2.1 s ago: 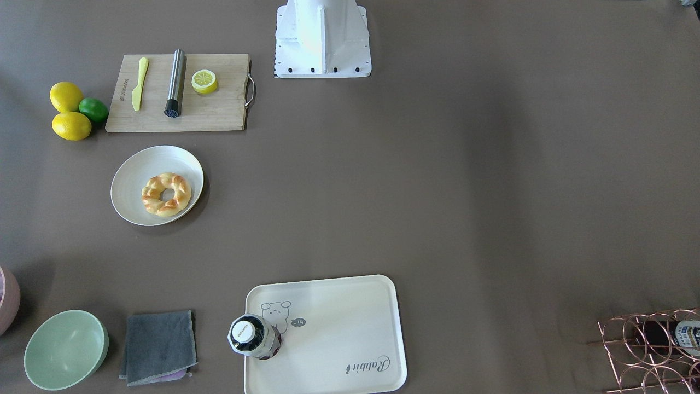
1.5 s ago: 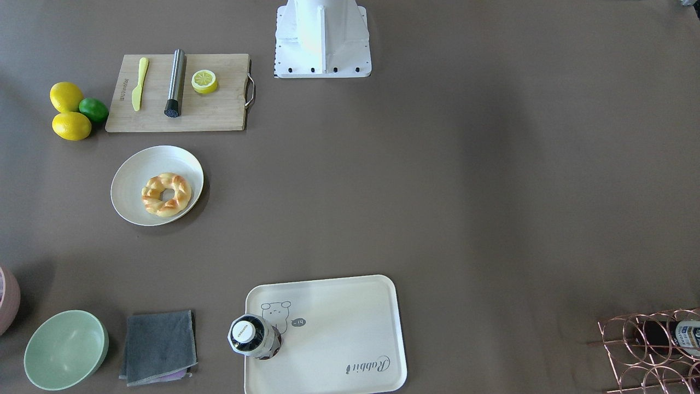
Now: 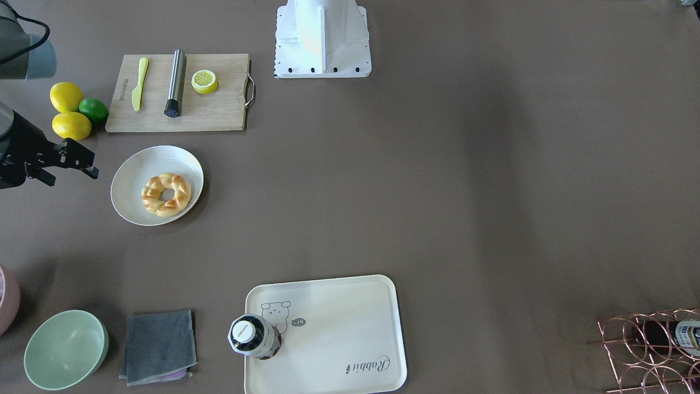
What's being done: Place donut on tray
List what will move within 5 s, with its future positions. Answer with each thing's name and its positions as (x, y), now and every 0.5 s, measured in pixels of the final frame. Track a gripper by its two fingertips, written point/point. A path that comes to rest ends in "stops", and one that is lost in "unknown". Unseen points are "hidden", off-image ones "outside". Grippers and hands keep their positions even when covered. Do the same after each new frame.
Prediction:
white round plate: (156, 185) (156, 185) (156, 185) (158, 184) (164, 179) (170, 175) (202, 171) (269, 168) (344, 151) (383, 142) (387, 144)
golden twisted donut: (166, 194) (166, 194) (166, 194) (169, 192) (175, 189) (182, 185) (215, 182) (284, 179) (356, 162) (394, 154) (398, 156)
robot's left gripper: outside outside outside outside outside outside outside outside outside outside/(684, 158) (608, 173)/(578, 165)
robot's right gripper: (102, 177)/(62, 184) (123, 185)/(87, 192) (136, 183)/(101, 189) (138, 185)/(114, 188) (134, 185)/(130, 185) (138, 174)/(136, 174) (146, 179)/(144, 179) (227, 170)/(225, 170) (308, 146)/(306, 146) (342, 141)/(340, 142) (343, 143)/(340, 143)

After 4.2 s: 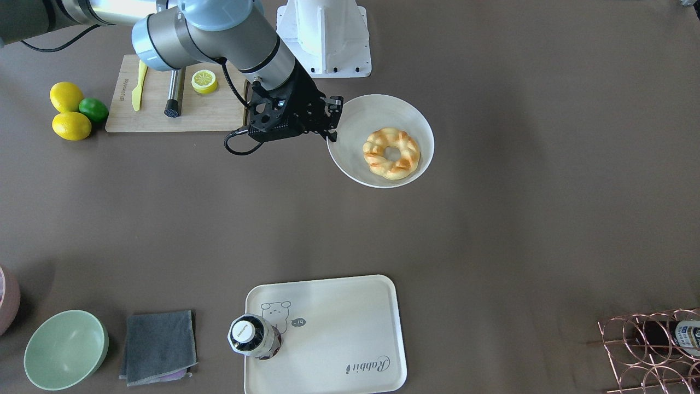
white round plate: (381, 141) (386, 143) (386, 146) (385, 149) (384, 151) (384, 151) (383, 150) (382, 149) (380, 148) (376, 148) (426, 153)
golden twisted donut: (392, 153) (396, 155) (397, 158) (396, 161) (395, 163) (395, 164) (393, 162) (392, 160) (391, 159) (387, 160) (436, 165)
robot's left gripper: outside (669, 171)/(635, 164) (566, 171)/(536, 161) (486, 158)/(455, 146) (454, 154)/(433, 146) (443, 154)/(427, 147) (432, 151)/(429, 149) (431, 150)/(430, 150) (426, 147)/(425, 147) (425, 147)/(423, 147) (437, 156)/(435, 156)
robot's right gripper: (334, 140)/(332, 141) (343, 142)/(341, 143) (342, 144)/(340, 144) (340, 147)/(338, 147) (338, 150)/(335, 150) (338, 149)/(335, 150) (338, 149)/(336, 149) (338, 149)/(336, 149) (345, 149)/(322, 153) (344, 147)/(303, 153) (320, 156)/(279, 160)

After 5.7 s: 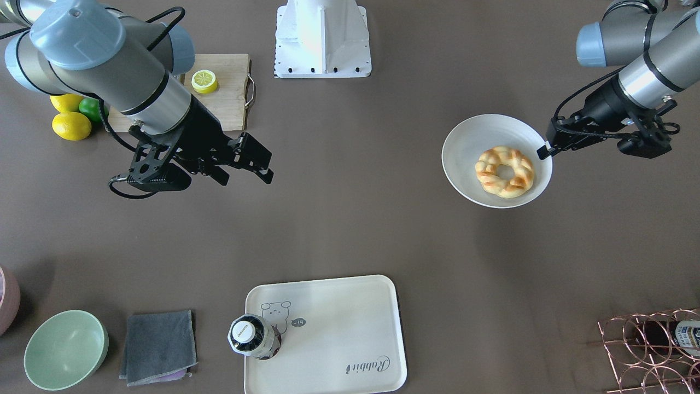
white round plate: (497, 161) (516, 160) (494, 180) (452, 209) (413, 240) (382, 274) (355, 305) (350, 313) (345, 322) (341, 329) (338, 332)
golden twisted donut: (505, 172) (523, 171) (502, 190) (462, 218) (424, 247) (394, 280) (368, 309) (363, 316) (359, 324) (355, 329) (352, 329)
robot's left gripper: (539, 157)/(537, 157) (563, 153)/(562, 153) (561, 166)/(560, 166) (524, 186)/(522, 186) (451, 221)/(449, 222) (423, 249)/(422, 250) (394, 277)/(393, 278) (391, 297)/(390, 298) (379, 294)/(379, 295) (372, 290)/(370, 291) (380, 283)/(362, 298)
robot's right gripper: (271, 181)/(231, 183) (165, 207)/(125, 212) (53, 202)/(14, 210) outside outside outside outside outside stops

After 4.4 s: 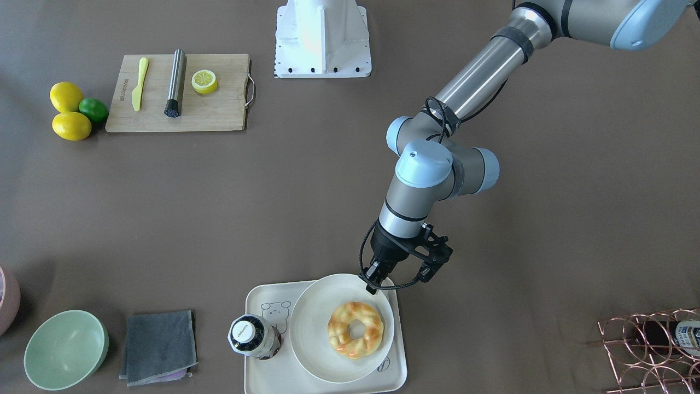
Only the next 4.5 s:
robot's left gripper: (373, 291)/(372, 292) (378, 284)/(363, 297) (386, 278)/(360, 300) (428, 254)/(402, 275) (520, 206)/(487, 221) (635, 186)/(594, 195) outside/(692, 174) outside outside outside

